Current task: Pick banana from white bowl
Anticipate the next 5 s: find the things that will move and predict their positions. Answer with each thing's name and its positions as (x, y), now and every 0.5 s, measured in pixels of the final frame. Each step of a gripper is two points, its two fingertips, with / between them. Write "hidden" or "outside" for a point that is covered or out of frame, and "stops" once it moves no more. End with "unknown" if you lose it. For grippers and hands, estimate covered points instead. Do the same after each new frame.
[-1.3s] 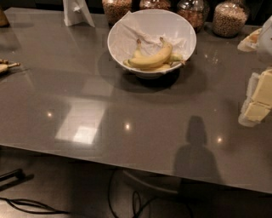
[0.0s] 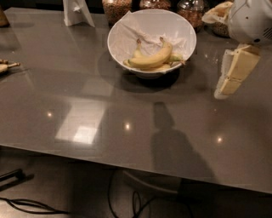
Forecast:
robot gripper: (203, 20)/(218, 97) (172, 11)/(197, 82) (161, 7)/(190, 77) (155, 6)/(186, 72) (143, 4)/(176, 60) (144, 13)/(164, 44) (142, 17)/(162, 43) (150, 23)/(170, 46) (156, 29)/(175, 50) (156, 37)/(174, 58) (154, 43)/(172, 64)

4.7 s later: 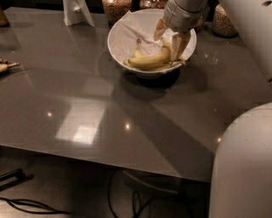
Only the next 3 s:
yellow banana: (153, 58) (153, 58) (153, 58) (153, 57) (155, 56) (159, 54) (162, 53)
robot gripper: (156, 40)/(173, 61) (154, 45)/(171, 65) (153, 47)/(170, 66) (157, 52)/(168, 66) (160, 50)/(170, 66) (164, 48)/(174, 63) (169, 46)/(178, 60)

